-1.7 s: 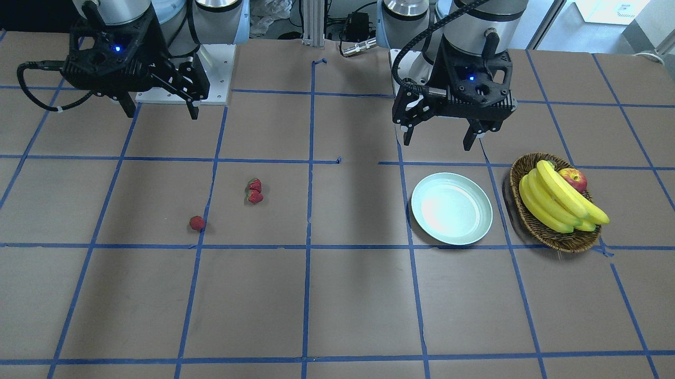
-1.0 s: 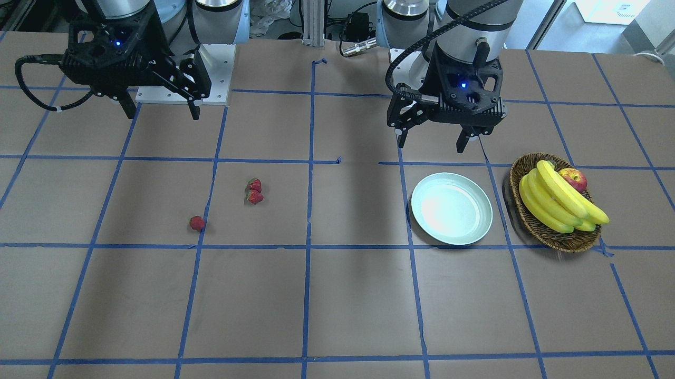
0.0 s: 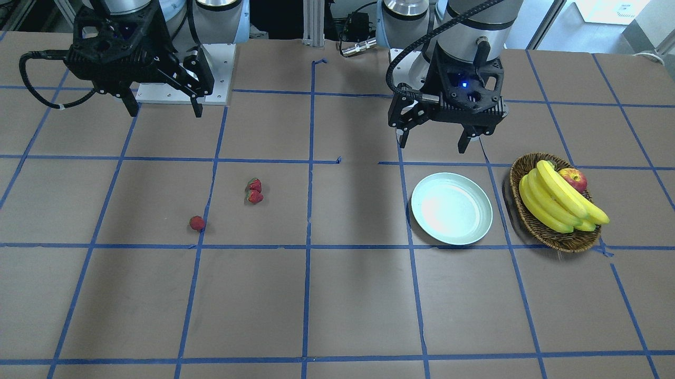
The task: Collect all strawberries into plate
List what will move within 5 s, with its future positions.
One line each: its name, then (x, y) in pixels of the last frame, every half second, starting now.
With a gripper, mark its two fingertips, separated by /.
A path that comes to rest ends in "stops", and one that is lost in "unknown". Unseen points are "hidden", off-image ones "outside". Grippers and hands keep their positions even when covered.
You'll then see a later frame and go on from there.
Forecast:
red strawberry: (197, 223) (197, 223) (197, 223) (197, 223) (197, 223) (197, 223) (197, 223) (197, 223) (197, 223) (199, 223) (225, 225)
robot's right gripper: (208, 117)/(153, 117) (208, 117)/(154, 117) (209, 118)/(155, 118) (209, 118)/(155, 118) (212, 131)/(161, 130) (220, 162)/(175, 161) (220, 186)/(181, 185) (229, 195)/(194, 195) (228, 203)/(201, 203) (226, 206)/(205, 207) (224, 210)/(211, 210)

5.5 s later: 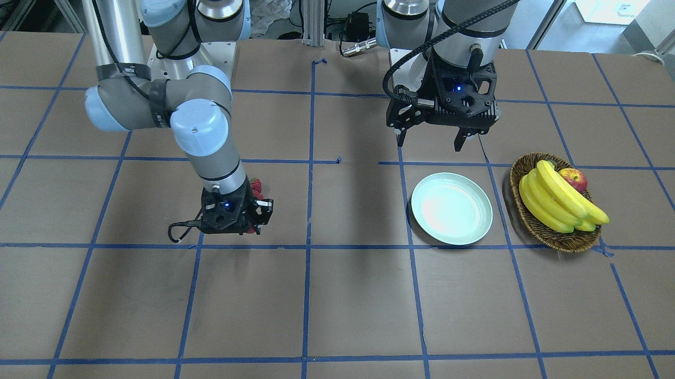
red strawberry: (249, 227) (277, 226) (305, 225) (333, 224) stops
robot's right gripper: (259, 214)/(246, 214) (326, 200)/(312, 201) (351, 190)/(339, 191) (356, 188)/(324, 190) (308, 184)/(272, 188) (281, 175)/(246, 177) (279, 175)/(245, 176) (275, 177)/(250, 177) (275, 183)/(260, 183) (306, 188)/(290, 189) (348, 180)/(333, 181)

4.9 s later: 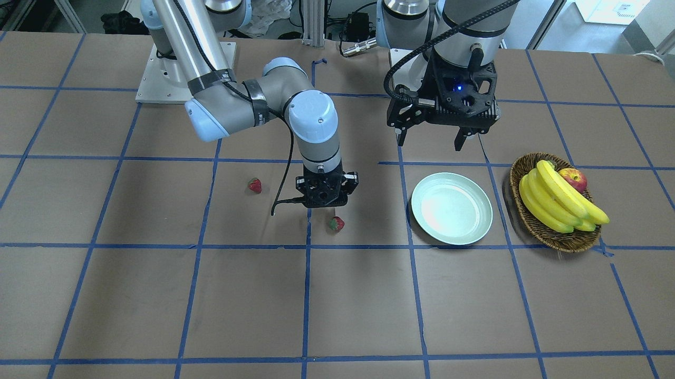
robot's right gripper: (342, 180)/(327, 181) (358, 179)/(343, 180) (364, 176)/(335, 179) (319, 165)/(284, 170) (285, 151)/(251, 158) (284, 154)/(252, 161) (284, 158)/(254, 165) (276, 165)/(263, 168) (284, 174)/(273, 176) (329, 170)/(317, 172) (341, 178)/(330, 180)

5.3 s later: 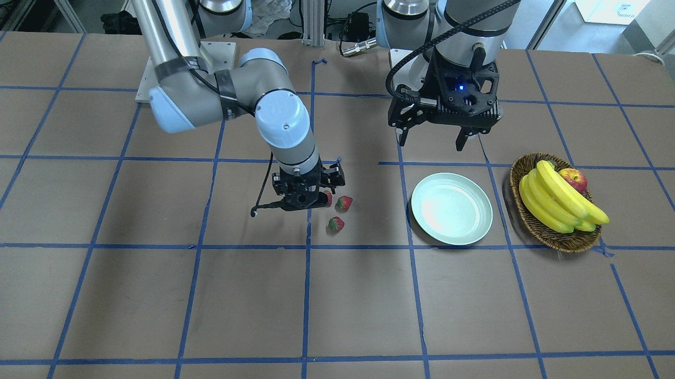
robot's left gripper: (456, 141)/(405, 138) (453, 143)/(403, 140) (425, 145)/(381, 145) (398, 161)/(360, 160) (385, 188)/(349, 189) (369, 202)/(337, 206) (361, 202)/(335, 205) (355, 203)/(340, 204) (388, 192)/(373, 192) (440, 181)/(425, 180) (456, 182)/(436, 180)
robot's right gripper: (344, 176)/(315, 180) (282, 164)/(240, 166) (221, 148)/(172, 150) (195, 148)/(143, 148) stops

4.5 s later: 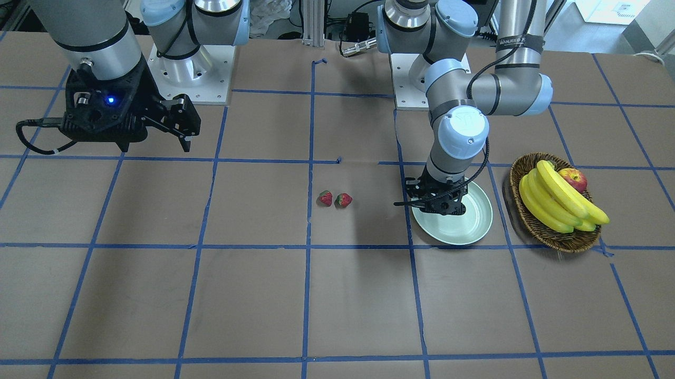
red strawberry: (343, 200) (343, 200) (343, 200) (343, 200) (343, 200) (343, 200) (344, 201) (354, 201) (381, 203) (409, 204) (430, 206)
robot's left gripper: (438, 181)/(423, 180) (456, 181)/(437, 180) (434, 181)/(399, 185) (384, 167)/(356, 185) (367, 162)/(347, 185) (364, 168)/(348, 189) (356, 175)/(349, 184) (377, 179)/(368, 187) (426, 181)/(415, 188) (445, 179)/(434, 185) (432, 173)/(405, 192)

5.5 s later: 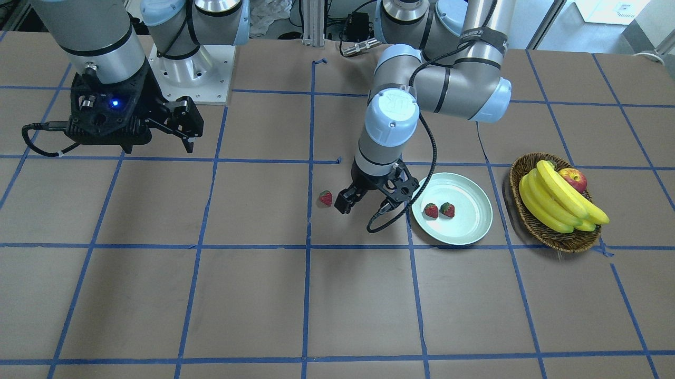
red strawberry: (325, 198) (325, 198) (325, 198) (325, 198) (349, 199) (386, 200) (423, 201) (440, 197) (442, 189) stops
robot's left gripper: (370, 168)/(345, 191) (347, 166)/(320, 184) (348, 165)/(324, 178) (344, 171)/(325, 181) (340, 174)/(329, 179) (358, 176)/(347, 181) (425, 174)/(414, 179) (476, 177)/(465, 182) (484, 174)/(464, 182) (497, 172)/(456, 184) (464, 152)/(413, 157)

